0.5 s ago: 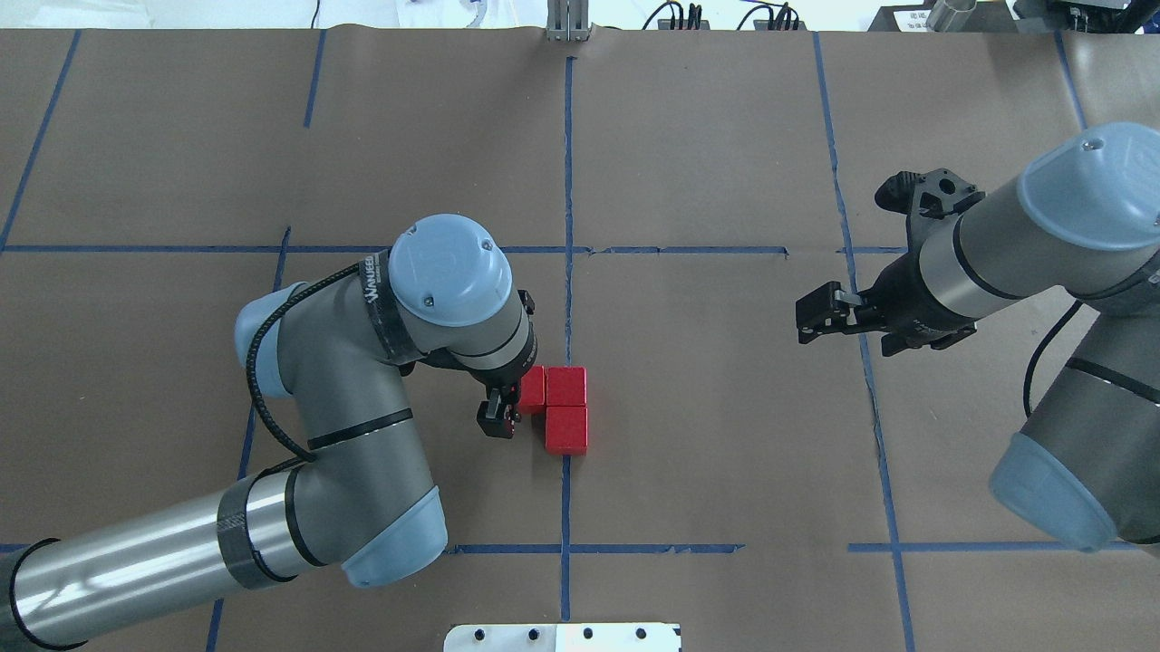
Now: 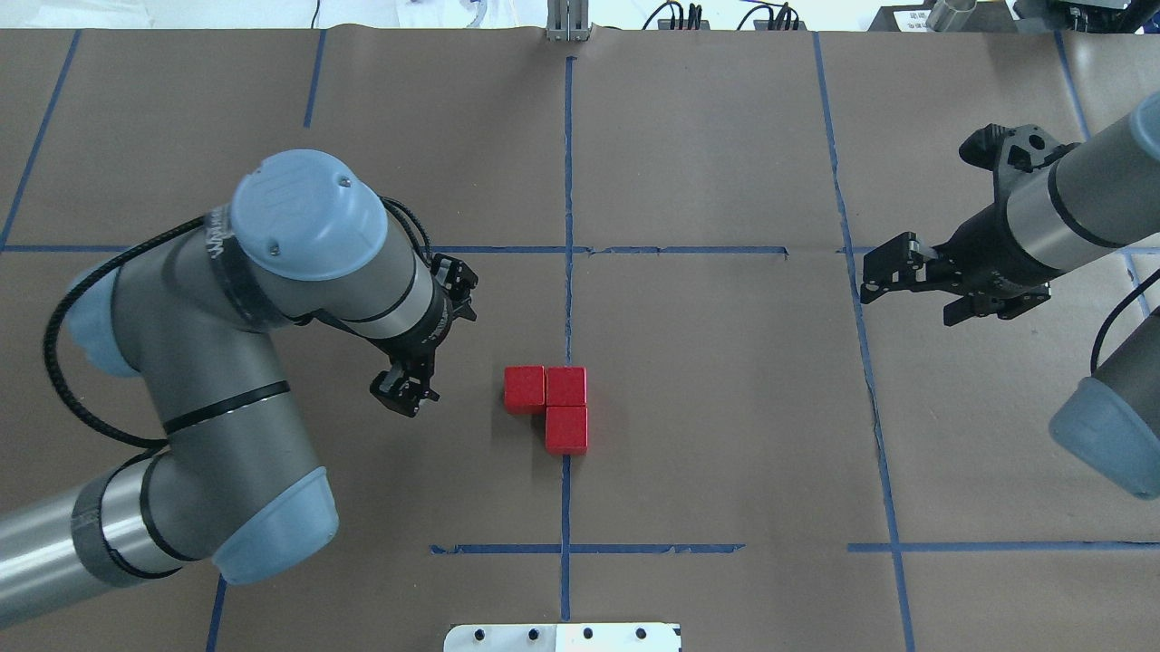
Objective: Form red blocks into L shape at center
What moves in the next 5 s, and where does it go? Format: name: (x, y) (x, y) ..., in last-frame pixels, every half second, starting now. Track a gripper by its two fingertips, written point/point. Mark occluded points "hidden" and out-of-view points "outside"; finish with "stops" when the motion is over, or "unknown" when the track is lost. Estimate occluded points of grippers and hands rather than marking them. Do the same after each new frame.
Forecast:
robot's left gripper: (429, 389)/(464, 317) (284, 356)/(351, 301) (92, 330)/(180, 305) outside/(12, 276) outside outside outside outside outside outside outside
robot's right gripper: (866, 297)/(942, 317) (970, 264)/(1048, 282) (1101, 252)/outside outside outside outside outside outside outside outside outside

